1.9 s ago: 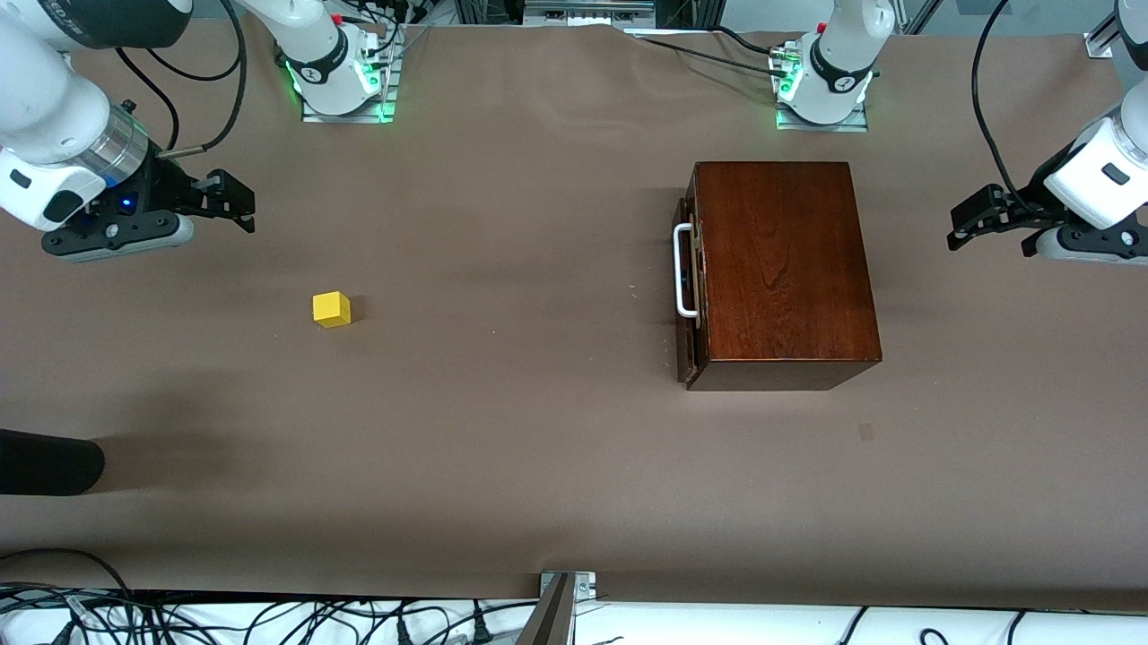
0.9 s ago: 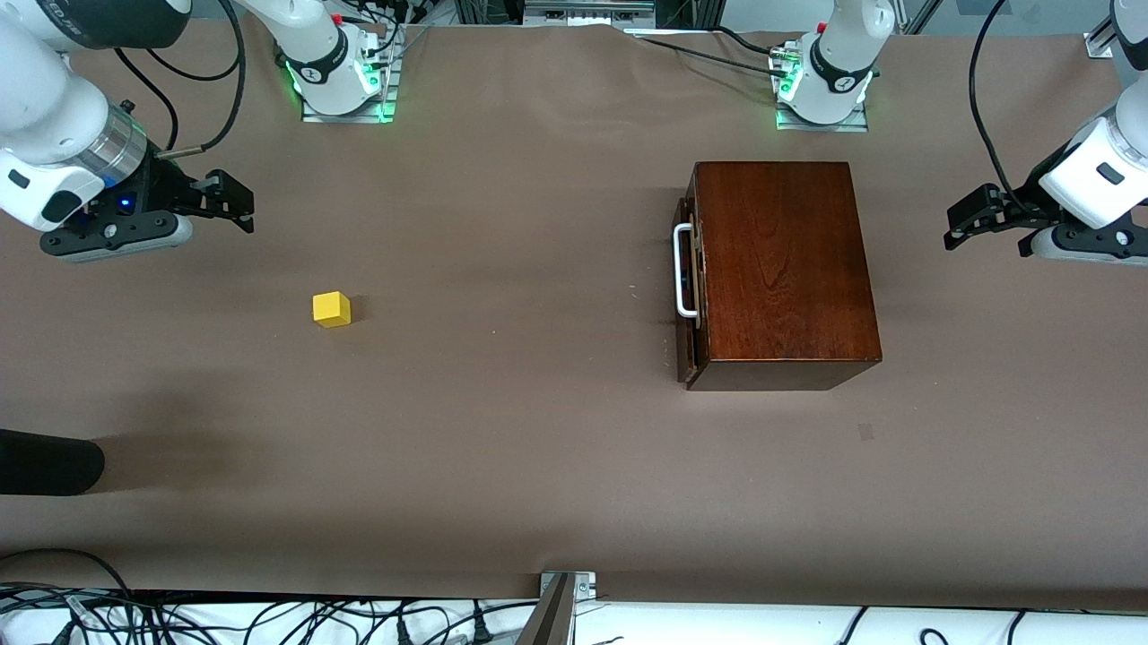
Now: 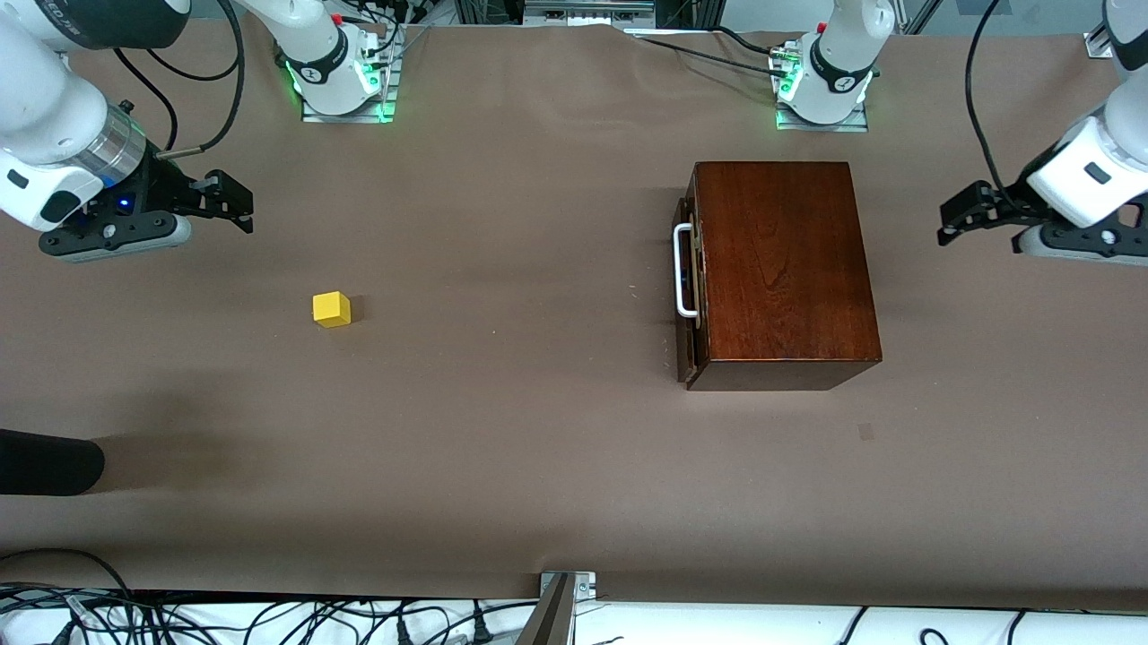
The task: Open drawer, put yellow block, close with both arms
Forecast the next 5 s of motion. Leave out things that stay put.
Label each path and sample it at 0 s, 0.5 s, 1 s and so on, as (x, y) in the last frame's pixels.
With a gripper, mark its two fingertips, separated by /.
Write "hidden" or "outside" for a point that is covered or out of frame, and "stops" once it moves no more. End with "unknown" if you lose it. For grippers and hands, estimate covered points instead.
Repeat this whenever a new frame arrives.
wooden drawer with white handle: (761, 272) (761, 272) (761, 272) (761, 272) (761, 272) (761, 272) (753, 272) (731, 272) (710, 272) stops
robot's left gripper: (944, 232)/(1015, 239) (827, 215)/(896, 225) (698, 205)/(763, 209) (648, 217)/(706, 224) (634, 237)/(687, 236) (635, 267)/(686, 266) (630, 264)/(680, 265) (603, 261)/(653, 264) (575, 253)/(624, 256) (572, 249)/(623, 249) (635, 238)/(696, 243)
robot's right gripper: (178, 241)/(247, 228) (178, 241)/(247, 229) (177, 241)/(247, 229) (177, 241)/(246, 229) (177, 241)/(246, 229) (177, 241)/(246, 229) (177, 241)/(246, 229) (188, 245)/(255, 234) (233, 272)/(292, 261) (278, 297)/(329, 287) (302, 317)/(349, 308)

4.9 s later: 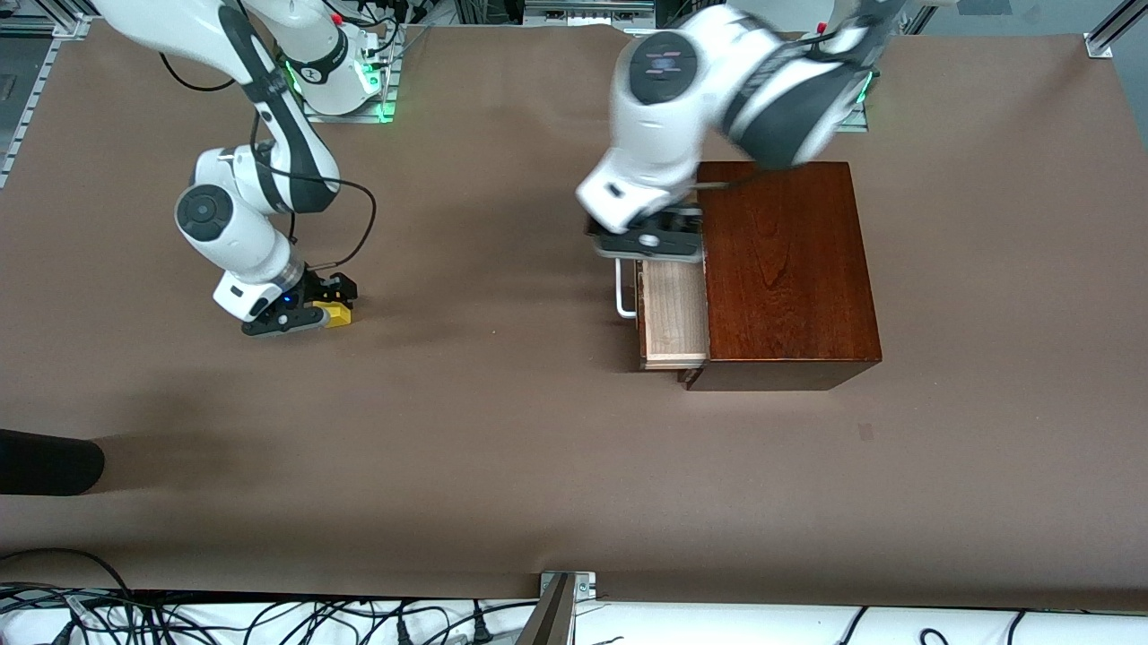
yellow block: (332, 308) (332, 308) (333, 307) (345, 297) (474, 245) (604, 201) (651, 210) (660, 211) (658, 215) (664, 219) (662, 229)
robot's left gripper: (615, 237)/(675, 241) (758, 238)/(824, 249) (890, 245)/(960, 256) (914, 242)/(984, 250) (933, 240)/(1004, 245) stops
robot's right gripper: (299, 315)/(347, 306) (307, 320)/(352, 312) (316, 326)/(343, 320) (328, 316)/(357, 307) (448, 276)/(475, 255) (604, 215)/(619, 189) (664, 230)/(669, 205) (673, 226)/(671, 201) (667, 235)/(666, 210) (677, 238)/(675, 214) (671, 250)/(670, 226)

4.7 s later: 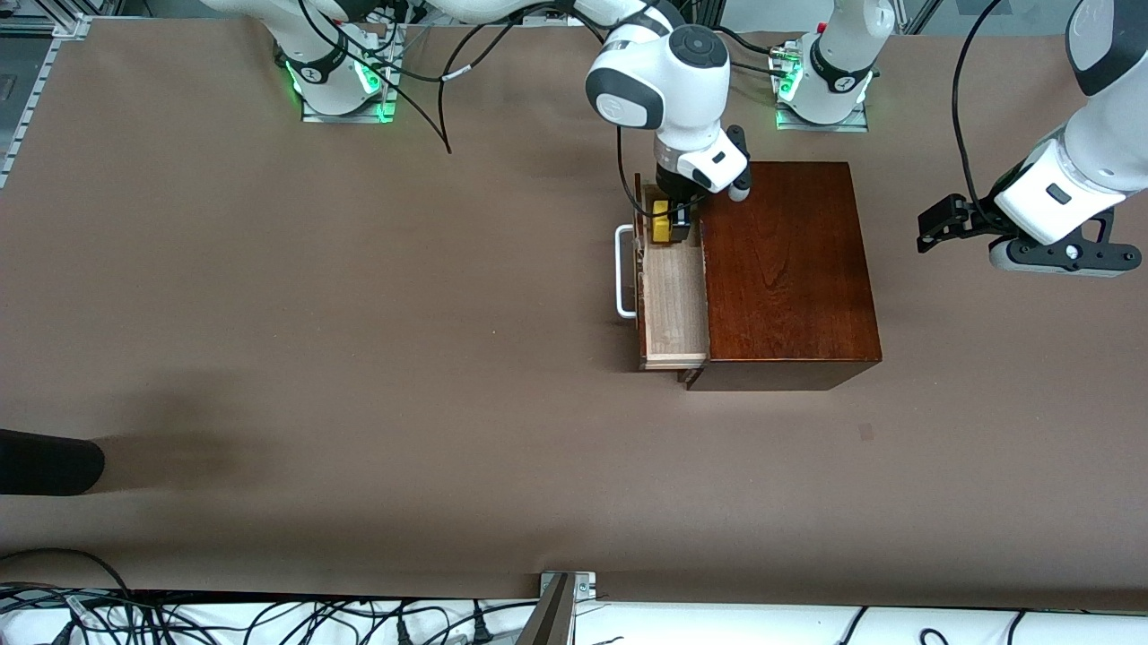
yellow block: (664, 220) (660, 235) (660, 240) (662, 241) (662, 240) (662, 240) (662, 240) (663, 240) (674, 241) (683, 242) hidden
wooden drawer with white handle: (701, 272) (701, 272) (701, 272) (701, 272) (701, 272) (701, 272) (701, 272) (702, 272) (713, 272) (729, 272) (755, 272)
robot's left gripper: (926, 240)/(995, 246) (926, 240)/(995, 246) (925, 241)/(994, 246) (924, 241)/(994, 247) (925, 241)/(996, 247) (900, 234)/(966, 256) (800, 222)/(844, 268) (648, 234)/(662, 289) (604, 241)/(598, 290) (649, 240)/(643, 290) (672, 240)/(669, 291)
robot's right gripper: (675, 240)/(674, 216) (669, 254)/(668, 231) (669, 260)/(668, 235) (675, 261)/(675, 220) (622, 249)/(634, 202) (460, 277)/(505, 225) (243, 263)/(315, 215) (171, 232)/(245, 195) (162, 249)/(234, 224) (180, 264)/(249, 248) (184, 265)/(253, 250)

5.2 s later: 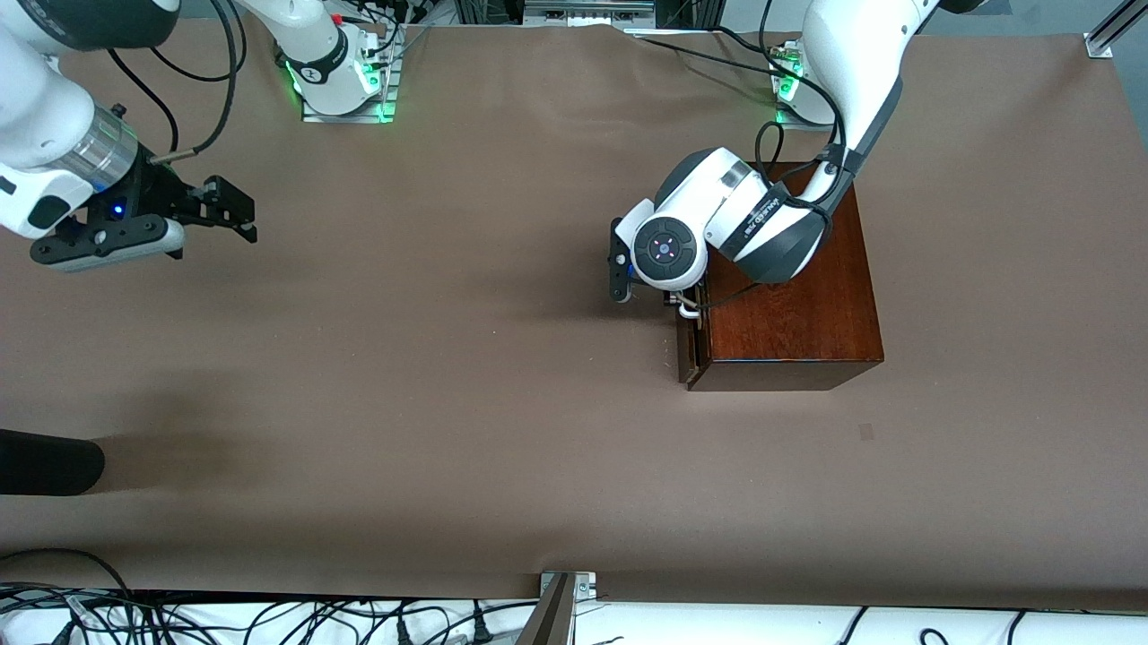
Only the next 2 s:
robot's left gripper: (679, 240)/(678, 291) (701, 243)/(709, 298) (770, 235)/(817, 283) (882, 255)/(953, 265) (932, 244)/(1003, 246)
robot's right gripper: (183, 253)/(251, 238) (177, 235)/(246, 220) (169, 235)/(240, 221) (150, 237)/(220, 228) (153, 236)/(224, 227)

